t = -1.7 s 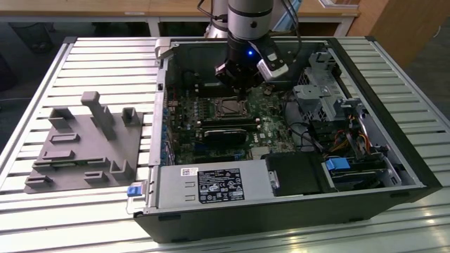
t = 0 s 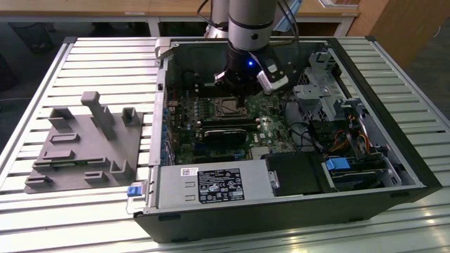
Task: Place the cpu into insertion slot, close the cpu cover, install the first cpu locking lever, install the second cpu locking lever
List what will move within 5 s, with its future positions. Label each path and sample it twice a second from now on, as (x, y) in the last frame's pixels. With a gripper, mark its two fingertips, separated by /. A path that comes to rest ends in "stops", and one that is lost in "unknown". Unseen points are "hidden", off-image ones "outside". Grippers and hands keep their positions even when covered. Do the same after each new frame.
metal cpu locking lever: (240, 110) (238, 111) (237, 112) (235, 113) (235, 113) (234, 113) (233, 114) (232, 115) (231, 115) (231, 116) hidden
gripper: (240, 111)/(240, 111) (239, 113)/(239, 113) (235, 115)/(235, 115) (230, 116)/(230, 116) (230, 116)/(229, 116) (229, 116)/(228, 116) (226, 118)/(226, 118) (225, 119)/(225, 119) (224, 121)/(224, 121) stops

